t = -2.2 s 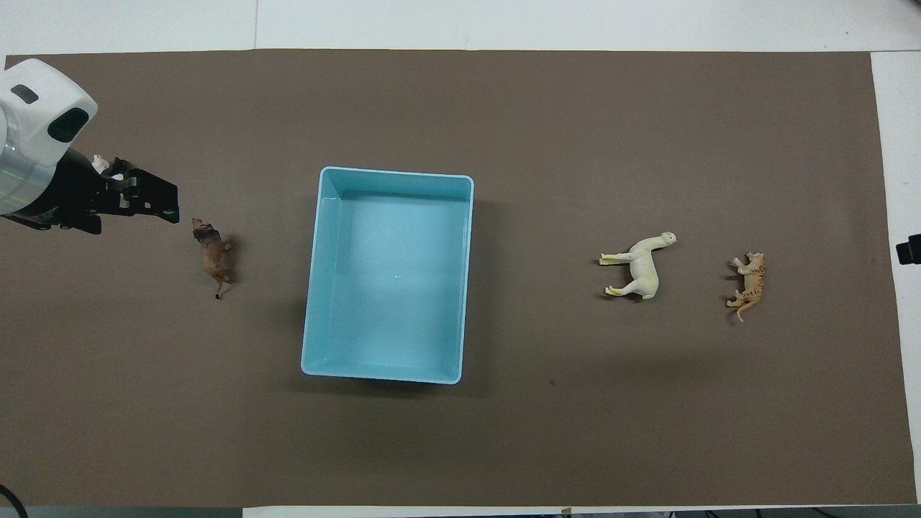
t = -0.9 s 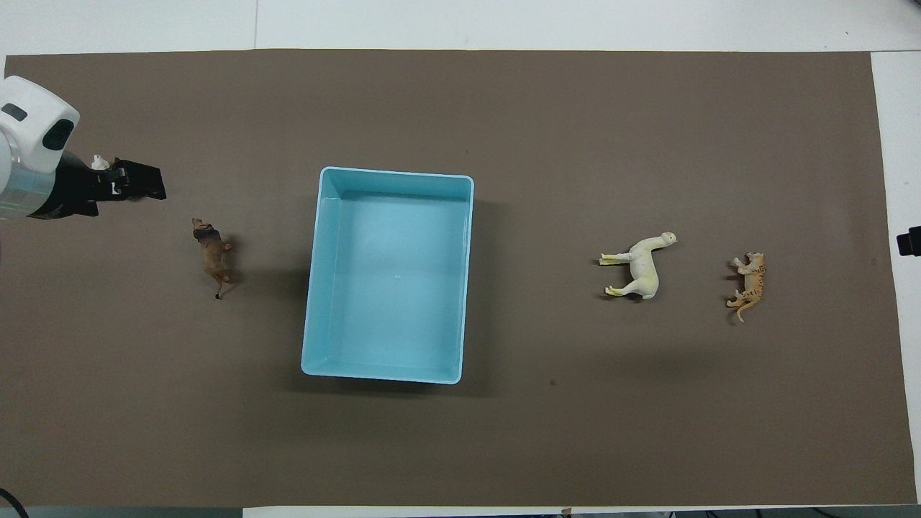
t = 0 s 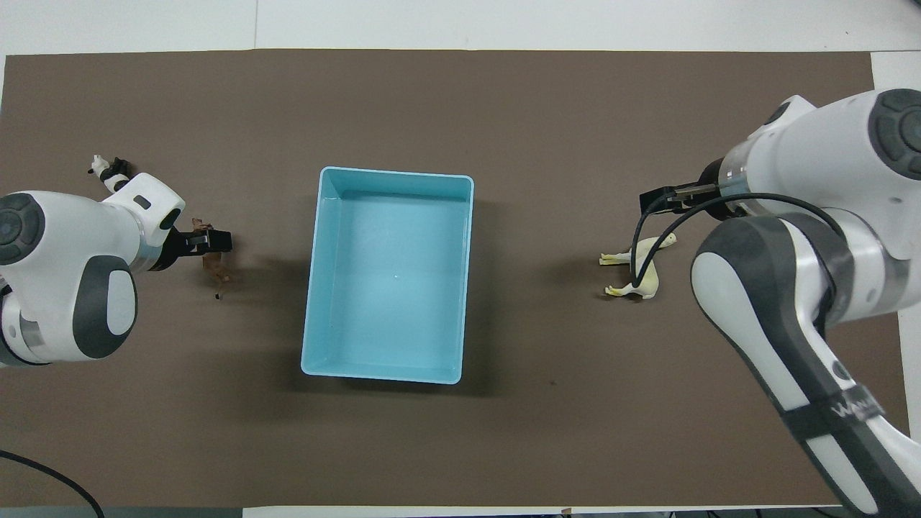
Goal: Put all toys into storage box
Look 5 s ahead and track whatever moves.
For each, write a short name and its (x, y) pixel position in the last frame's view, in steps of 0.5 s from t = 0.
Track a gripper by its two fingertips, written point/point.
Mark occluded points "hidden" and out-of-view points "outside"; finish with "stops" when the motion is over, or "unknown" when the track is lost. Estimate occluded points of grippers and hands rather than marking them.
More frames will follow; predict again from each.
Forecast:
brown toy lion: (214, 255) (213, 253) (198, 231) (327, 254) (409, 283) (423, 291) (423, 291) hidden hidden (442, 314) (442, 314)
cream toy horse: (640, 266) (640, 266) (640, 266) (640, 266) (640, 265) (608, 254) (561, 239) hidden hidden (386, 259) (386, 259)
robot's left gripper: (222, 243)/(170, 250) (234, 254)/(204, 257) (218, 231)/(198, 235) (366, 246)/(346, 254) (320, 228)/(267, 261) (111, 180)/(67, 224) (49, 152)/(24, 200) (70, 136)/(62, 186) (92, 147)/(85, 196) (104, 152)/(97, 195) (111, 160)/(106, 176)
robot's right gripper: (713, 200)/(652, 207) (667, 227)/(614, 233) (666, 256)/(616, 262) (658, 262)/(608, 268) (655, 266)/(611, 272) (637, 267)/(615, 269) (500, 246)/(471, 246) (409, 270)/(382, 272) (450, 249)/(389, 245) (650, 178)/(589, 171) (784, 225)/(731, 219)

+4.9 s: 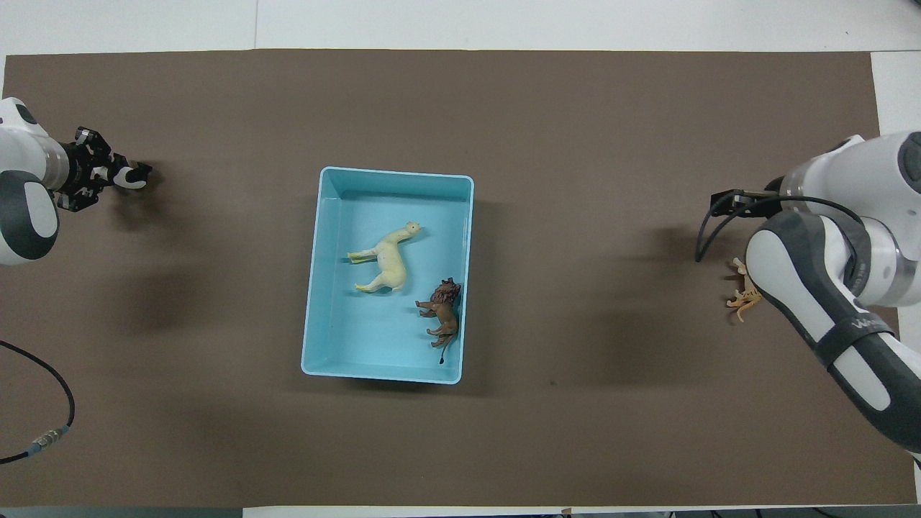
black and white toy panda: (122, 176) (125, 170) (291, 211) (420, 272) (420, 272) (420, 272) hidden (422, 265) stops
orange toy tiger: (748, 285) (748, 285) (748, 285) (746, 283) (727, 269) (636, 254) (401, 262) hidden (424, 222) stops
robot's left gripper: (108, 163)/(104, 179) (161, 166)/(151, 184) (371, 234)/(362, 253) (348, 220)/(321, 274) (192, 227)/(131, 269) (98, 241)/(23, 254) (101, 258)/(25, 267) (115, 256)/(40, 262) (132, 244)/(57, 246) (135, 243)/(59, 245) (124, 244)/(47, 247)
robot's right gripper: (766, 213)/(713, 207) (799, 242)/(747, 236) (767, 263)/(718, 259) (753, 270)/(724, 268) (724, 248)/(695, 247) (524, 222)/(486, 218) (418, 245)/(385, 243) (437, 226)/(379, 213) (647, 104)/(579, 94) (826, 124)/(751, 125) outside/(859, 229)

